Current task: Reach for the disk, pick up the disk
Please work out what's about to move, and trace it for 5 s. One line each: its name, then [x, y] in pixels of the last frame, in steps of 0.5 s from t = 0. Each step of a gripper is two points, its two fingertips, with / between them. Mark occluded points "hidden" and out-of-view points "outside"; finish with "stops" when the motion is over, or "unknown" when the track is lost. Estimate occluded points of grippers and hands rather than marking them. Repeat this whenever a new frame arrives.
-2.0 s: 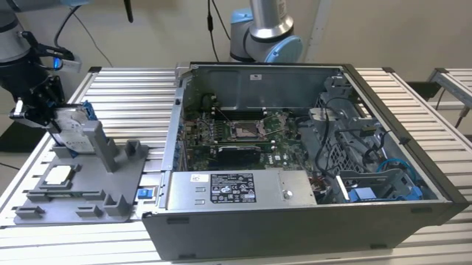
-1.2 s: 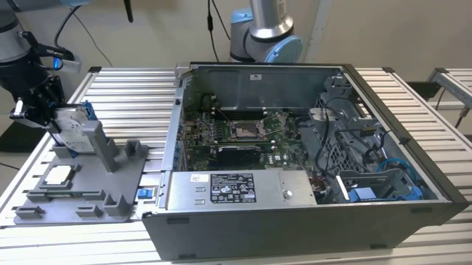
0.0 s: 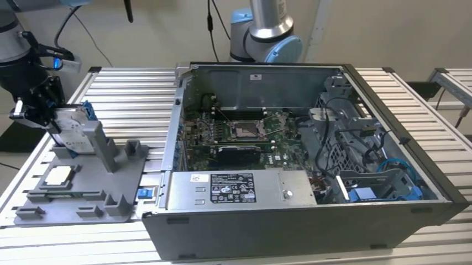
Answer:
hard disk in blue caddy: [77, 130] [77, 130] [77, 130] [77, 130] [77, 130] [77, 130] [74, 126] [72, 122] [70, 119] [68, 116] [67, 114]
gripper: [60, 129]/[60, 129] [60, 129]/[60, 129] [60, 129]/[60, 129] [60, 129]/[60, 129] [60, 129]/[60, 129] [59, 128]/[59, 128] [57, 125]/[57, 125] [54, 121]/[54, 121] [52, 117]/[52, 117] [50, 114]/[50, 114] [49, 112]/[49, 112]

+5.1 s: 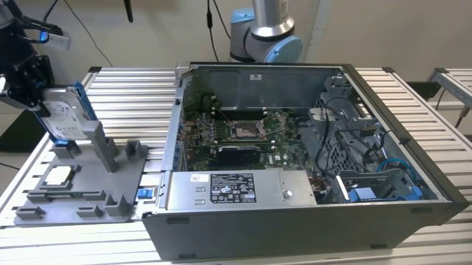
hard disk in blue caddy: [67, 113] [66, 112] [65, 111] [64, 109] [64, 108] [63, 107] [62, 106] [62, 104] [61, 103] [59, 101] [58, 99]
gripper: [49, 112]/[49, 112] [48, 111]/[48, 111] [47, 109]/[47, 109] [46, 107]/[46, 107] [45, 106]/[45, 106] [44, 105]/[44, 105] [43, 104]/[43, 104] [42, 102]/[42, 102] [41, 101]/[41, 101] [40, 98]/[40, 98] [38, 96]/[38, 96]

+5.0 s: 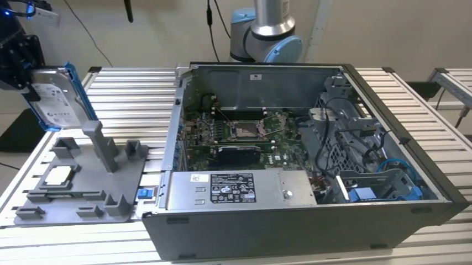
hard disk in blue caddy: [58, 99] [57, 96] [55, 94] [54, 91] [53, 89] [51, 88] [50, 86] [49, 84] [48, 82] [47, 80] [46, 79]
gripper: [38, 96]/[38, 96] [36, 93]/[36, 93] [35, 91]/[35, 91] [33, 89]/[33, 89] [32, 87]/[32, 87] [31, 85]/[31, 85] [30, 84]/[30, 84] [29, 82]/[29, 82] [28, 80]/[28, 80] [27, 78]/[27, 78] [25, 76]/[25, 76]

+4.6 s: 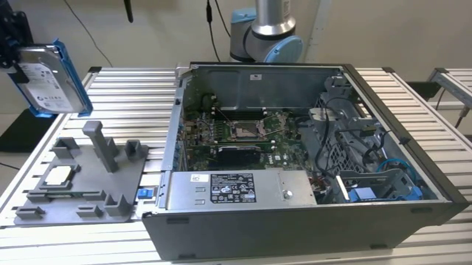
hard disk in blue caddy: [46, 79] [46, 78] [45, 77] [45, 76] [44, 75] [44, 74] [43, 74] [42, 72] [41, 71] [40, 68] [39, 67]
gripper: [26, 77]/[26, 77] [25, 76]/[25, 76] [25, 75]/[25, 75] [24, 74]/[24, 74] [23, 73]/[23, 73] [23, 72]/[23, 72] [22, 71]/[22, 71] [21, 69]/[21, 69] [20, 68]/[20, 68] [19, 66]/[19, 66] [18, 64]/[18, 64]

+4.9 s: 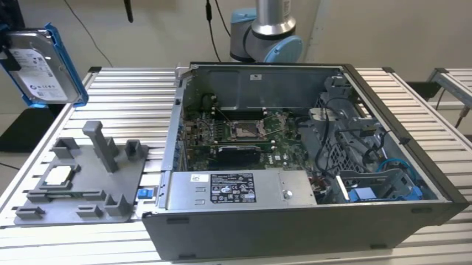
hard disk in blue caddy: [39, 67] [39, 66] [38, 65] [37, 63] [37, 62] [37, 62] [36, 61] [36, 60] [35, 58] [33, 56] [32, 54]
gripper: [18, 65]/[18, 65] [17, 63]/[17, 63] [16, 62]/[16, 62] [16, 61]/[16, 61] [15, 60]/[15, 60] [14, 60]/[14, 60] [14, 59]/[14, 59] [13, 58]/[13, 58] [13, 57]/[13, 57] [11, 55]/[11, 55] [10, 52]/[10, 52]

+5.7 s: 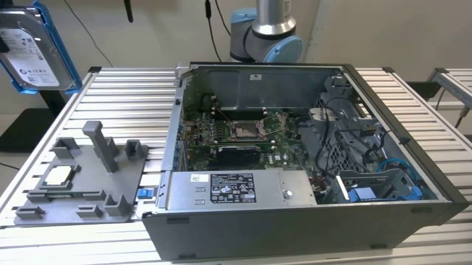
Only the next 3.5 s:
hard disk in blue caddy: [30, 49] [29, 48] [29, 47] [29, 47] [24, 38] [19, 29] [15, 21] [13, 19]
gripper: [6, 47]/[6, 47] [4, 44]/[4, 44] [4, 44]/[4, 44] [4, 44]/[4, 44] outside outside outside outside

